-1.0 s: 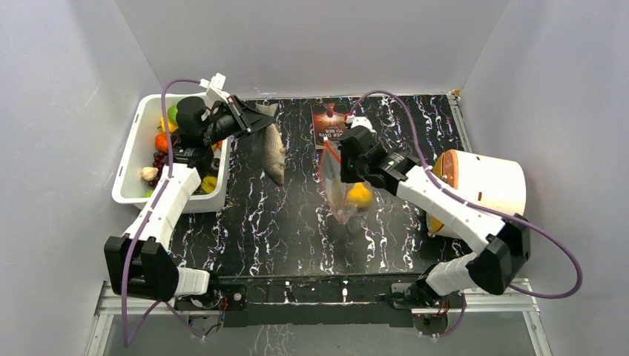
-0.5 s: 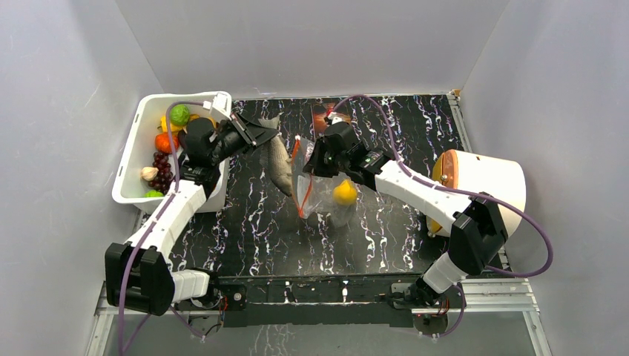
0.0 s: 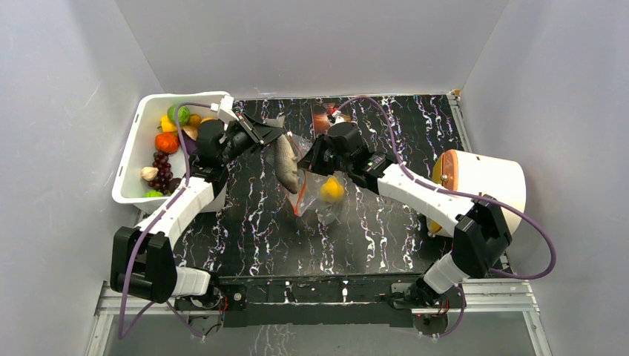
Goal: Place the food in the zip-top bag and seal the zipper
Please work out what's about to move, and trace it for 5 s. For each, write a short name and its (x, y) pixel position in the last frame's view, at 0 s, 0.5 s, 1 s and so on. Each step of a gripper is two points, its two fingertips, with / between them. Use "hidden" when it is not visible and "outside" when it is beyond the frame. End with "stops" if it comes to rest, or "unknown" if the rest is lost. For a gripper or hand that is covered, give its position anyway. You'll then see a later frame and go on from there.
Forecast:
gray toy fish: (285, 159) (285, 162) (286, 165) (287, 171) (292, 176) (298, 179) (295, 182) (290, 185) (297, 187) (331, 187) (325, 183)
clear zip-top bag with orange zipper: (316, 184) (312, 181) (300, 176) (293, 174) (295, 173) (297, 171) (295, 172) (291, 174) (296, 174) (322, 173) (323, 178)
yellow toy fruit: (331, 190) (326, 189) (315, 186) (305, 184) (307, 181) (311, 176) (299, 177) (283, 180) (289, 181) (340, 179) (318, 185)
robot's left gripper: (284, 131)/(284, 131) (283, 135)/(283, 135) (288, 139)/(289, 139) (289, 148)/(289, 148) (291, 155)/(291, 154) (286, 155)/(300, 151) (265, 155)/(282, 153) (287, 165)/(287, 165) (295, 161)/(295, 161) (298, 163)/(302, 162) (279, 163)/(299, 160)
robot's right gripper: (298, 165)/(298, 165) (298, 162)/(298, 162) (297, 156)/(297, 156) (297, 151)/(297, 151) (298, 150)/(298, 150) (300, 145)/(300, 145) (307, 147)/(307, 147) (308, 152)/(308, 152) (316, 149)/(316, 149) (330, 158)/(330, 158) (353, 155)/(353, 155)

